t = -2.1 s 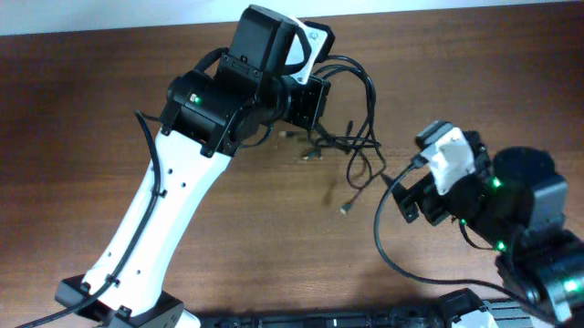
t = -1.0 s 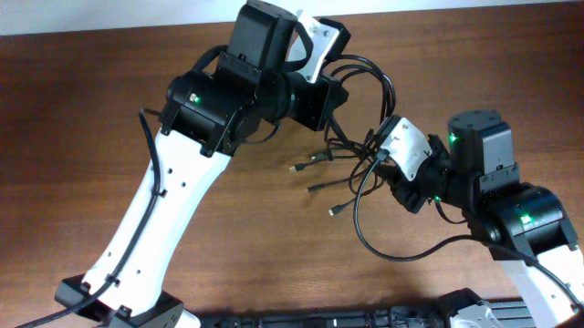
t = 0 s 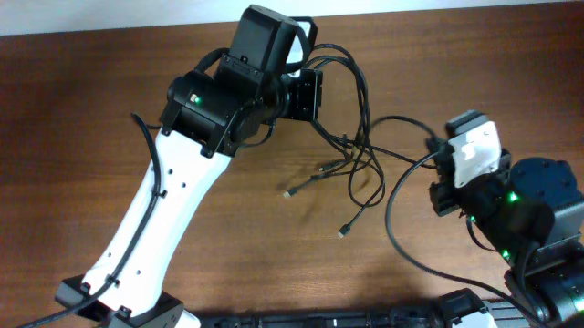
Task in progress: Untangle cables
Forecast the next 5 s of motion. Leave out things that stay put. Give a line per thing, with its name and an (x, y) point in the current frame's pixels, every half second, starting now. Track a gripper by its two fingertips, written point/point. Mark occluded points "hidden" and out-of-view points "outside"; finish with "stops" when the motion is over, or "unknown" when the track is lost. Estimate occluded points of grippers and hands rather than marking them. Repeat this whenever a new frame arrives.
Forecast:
black cable with gold plugs: (351, 135) (356, 136) (360, 137) (365, 138) (401, 118) (386, 123) (345, 139) (328, 141) stops
thin black cable: (354, 149) (359, 151) (364, 152) (369, 153) (403, 124) (386, 128) (348, 142) (336, 141) stops
thick black cable: (345, 120) (351, 125) (357, 130) (363, 135) (405, 110) (397, 137) (370, 172) stops
robot's left gripper: (314, 90)/(314, 90) (304, 92)/(304, 92) (348, 112)/(348, 112) (349, 115)/(349, 115) (259, 115)/(273, 119) (213, 109)/(270, 108) (195, 113)/(251, 104) stops
robot's right gripper: (429, 140)/(429, 140) (428, 146)/(490, 137) (379, 162)/(426, 128) (375, 132)/(375, 132) (436, 98)/(436, 98) (441, 64)/(442, 63) (374, 123)/(424, 117) (363, 142)/(408, 134) (331, 143)/(358, 131) (322, 125)/(341, 115) (302, 115)/(321, 102)

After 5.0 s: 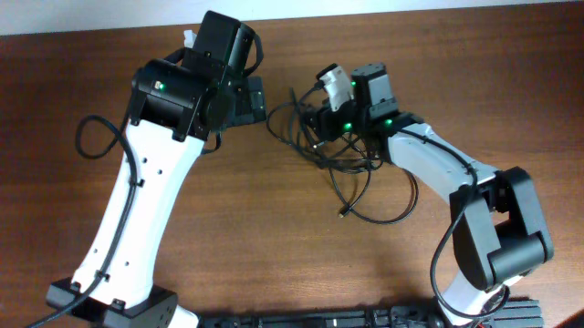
black cable with gold plugs: (327, 140) (334, 138) (342, 135) (372, 111) (408, 81) (465, 74) (527, 118) hidden (579, 208) (578, 216) (578, 219)
thin black cable: (334, 141) (339, 140) (344, 139) (349, 128) (355, 114) stops
thick black cable: (367, 171) (368, 171) (370, 171) (374, 168) (379, 165) stops
robot's right gripper: (302, 115)/(321, 102) (296, 121)/(310, 111) (327, 112)/(327, 112) (416, 77)/(416, 77) (488, 4)/(488, 4) outside outside outside outside outside outside

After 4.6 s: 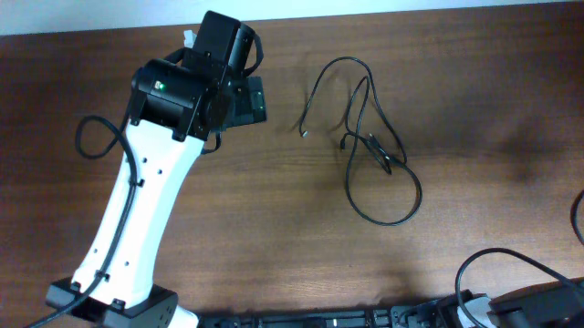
thin black cable: (356, 111) (356, 111) (356, 111) (356, 111) (356, 111) (356, 111) (353, 110) (346, 106) (340, 101) (371, 79) (444, 66)
thick black cable: (380, 164) (380, 164) (380, 164) (380, 164) (380, 164) (379, 164) (373, 166) (366, 164) (358, 163) (373, 155) (405, 144)
robot's right gripper: outside outside (431, 114)/(467, 106) (398, 138)/(431, 128) (395, 155)/(427, 160) (376, 158)/(402, 163) (375, 163)/(401, 170) (381, 171)/(387, 173) (384, 141)/(385, 141) (433, 53)/(434, 53) outside

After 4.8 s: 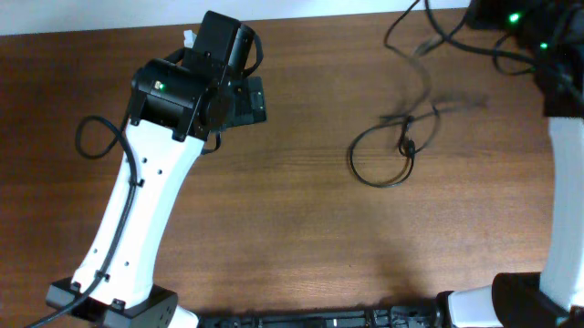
thin black cable: (423, 50) (476, 91) (528, 131) (569, 164) (567, 161) stops
thick black cable: (401, 144) (409, 145) (417, 145) (423, 146) stops
robot's right gripper: outside outside outside outside outside (579, 68)/outside (469, 92)/(507, 118) (434, 123)/(468, 150) (434, 135)/(465, 161) (442, 133)/(473, 160) (449, 154)/(458, 162)

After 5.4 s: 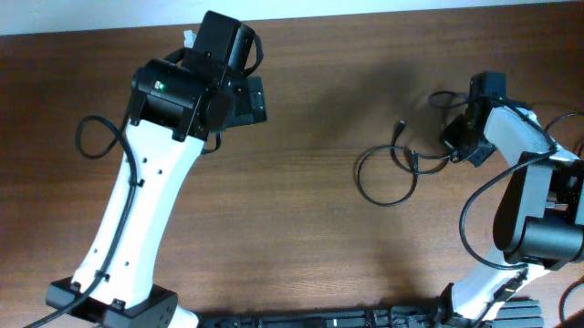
thick black cable: (422, 158) (446, 117) (493, 99) (535, 89) stops
robot's right gripper: (455, 150)/(455, 150) (506, 73)/(506, 74) outside outside (530, 83)/(563, 112) (421, 91)/(470, 99) (395, 96)/(444, 98) stops

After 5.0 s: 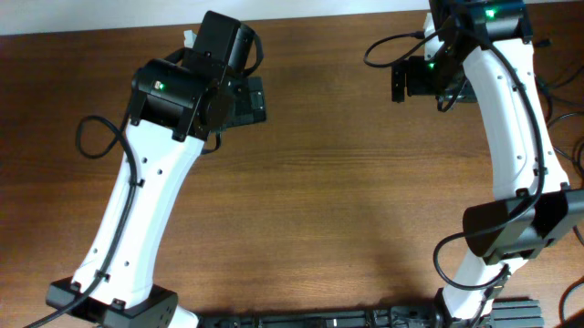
robot's left gripper: (195, 113)/(251, 104) (195, 113)/(251, 104) (195, 113)/(251, 104) (195, 113)/(251, 104) (195, 113)/(251, 104) (195, 113)/(251, 104) (195, 113)/(251, 104) (195, 114)/(251, 104) (181, 102)/(238, 90) (167, 111)/(219, 95) (142, 160)/(192, 155)

